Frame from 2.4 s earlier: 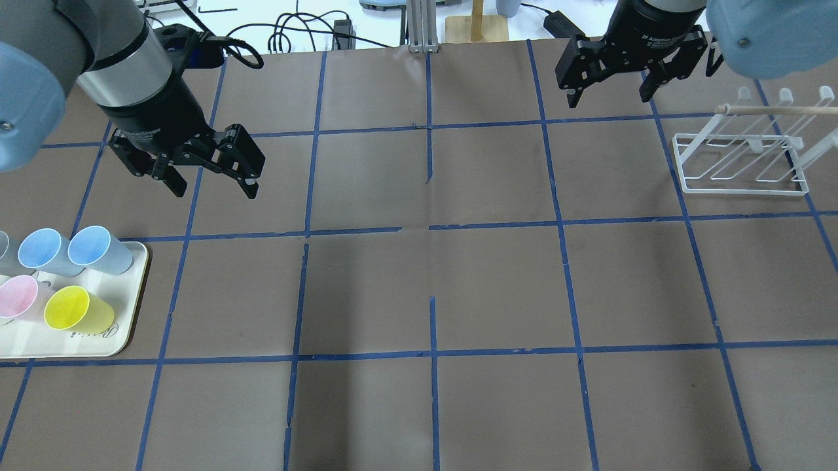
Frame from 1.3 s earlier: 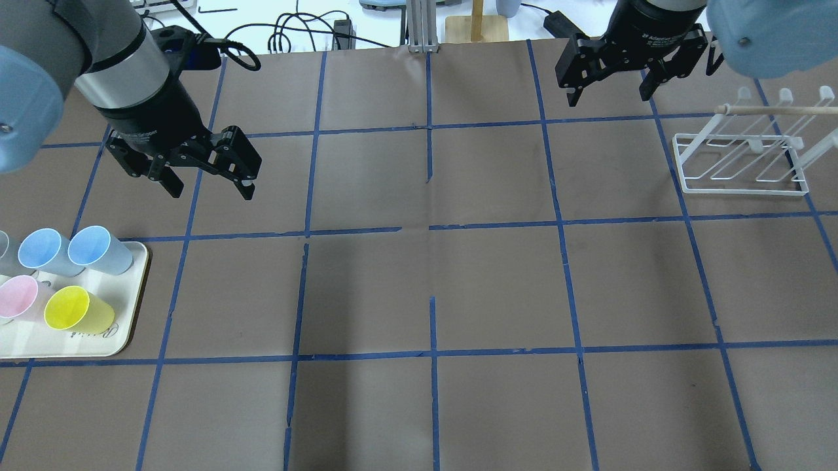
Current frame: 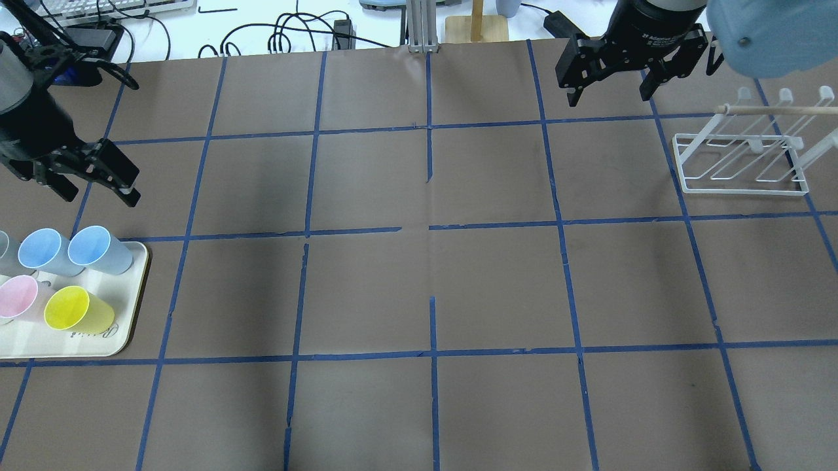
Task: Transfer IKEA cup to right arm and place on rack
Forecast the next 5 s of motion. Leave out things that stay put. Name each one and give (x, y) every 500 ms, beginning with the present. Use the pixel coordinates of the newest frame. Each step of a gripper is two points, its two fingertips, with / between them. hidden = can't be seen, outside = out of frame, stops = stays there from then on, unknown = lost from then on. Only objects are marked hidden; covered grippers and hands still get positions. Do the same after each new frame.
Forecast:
yellow plastic cup: (80, 310) (80, 310) (80, 310) (80, 310) (80, 310) (80, 310) (80, 310) (80, 310) (82, 311) (82, 289) (104, 255)
robot's left gripper: (76, 197)/(135, 201) (42, 216)/(89, 233) (27, 249)/(63, 272) (23, 245)/(57, 271) (35, 261)/(59, 281) (46, 275)/(63, 292) (49, 284)/(65, 300) (55, 288)/(69, 303) (66, 299)/(66, 299) (59, 295)/(60, 296) (78, 244)/(78, 244)

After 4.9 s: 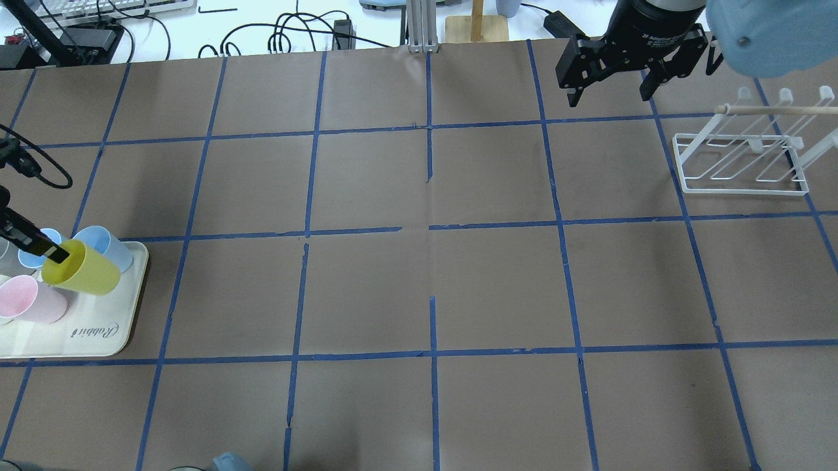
yellow plastic cup: (81, 268) (190, 206) (299, 143) (374, 107) (439, 79) (483, 63) (505, 60) (510, 62) (515, 64) (520, 66) (520, 52)
robot's left gripper: (63, 259)/(64, 259) (172, 194)/(173, 194) (282, 150)/(282, 150) (370, 120)/(370, 119) (431, 107)/(431, 105) (471, 87)/(471, 86) (488, 92)/(488, 91) (501, 97)/(501, 96) (503, 96)/(503, 94) (503, 98)/(503, 96) (504, 86)/(504, 84)
robot's right gripper: (574, 101)/(641, 95) (575, 100)/(642, 95) (576, 98)/(643, 93) (573, 99)/(637, 102) (624, 72)/(673, 95) (632, 21)/(655, 73) outside/(621, 63) (592, 13)/(595, 79) (572, 5)/(574, 73) (548, 4)/(550, 71) (547, 6)/(550, 70)

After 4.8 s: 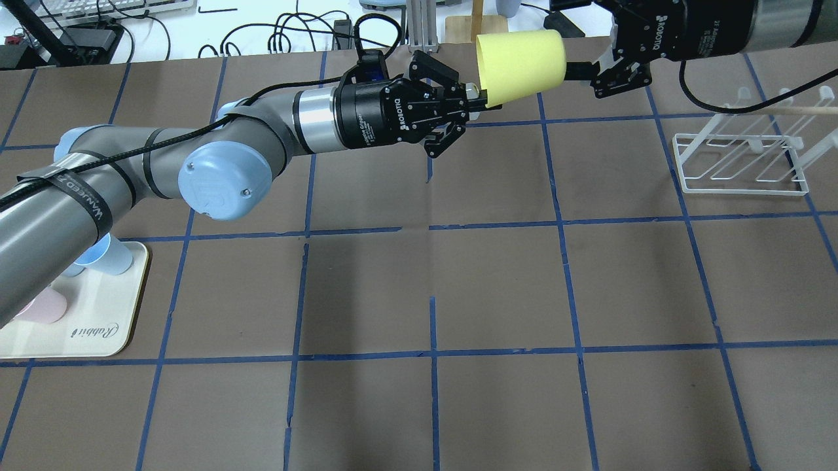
yellow plastic cup: (521, 67) (522, 42) (533, 46) (534, 49) (534, 52) (536, 54) (551, 76) (628, 124) (725, 122) (784, 124) (783, 135)
robot's left gripper: (504, 98)/(504, 96) (504, 75)/(503, 73) (516, 79)/(516, 78) (517, 82)/(517, 80) (518, 89)/(516, 76) (498, 110)/(487, 43) (411, 142)/(419, 81) (306, 159)/(343, 120) (199, 161)/(257, 144) (170, 171)/(237, 166) (184, 174)/(251, 173)
robot's right gripper: (547, 5)/(550, 71) (547, 7)/(550, 71) (547, 6)/(550, 71) (543, 10)/(546, 67) (539, 17)/(543, 63) (541, 15)/(544, 61) (551, 36)/(560, 77) (618, 99)/(650, 116) (712, 102)/(757, 102) (768, 106)/(813, 105) (769, 120)/(811, 118)

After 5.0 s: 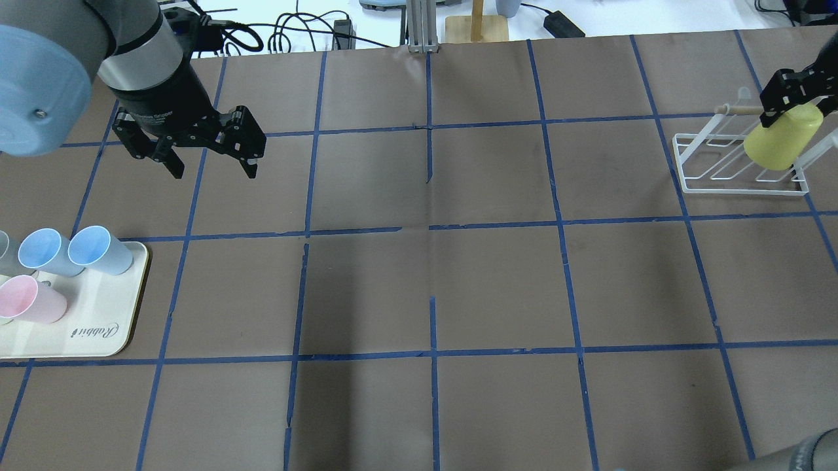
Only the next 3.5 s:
yellow plastic cup: (783, 136) (779, 133) (770, 135) (757, 141) (743, 161) stops
robot's right gripper: (768, 120)/(810, 118) (765, 117)/(807, 115) (758, 119)/(798, 117) (745, 126)/(783, 124) (740, 117)/(794, 114) (765, 106)/(828, 103) (738, 118)/(808, 117) (616, 116)/(689, 116)

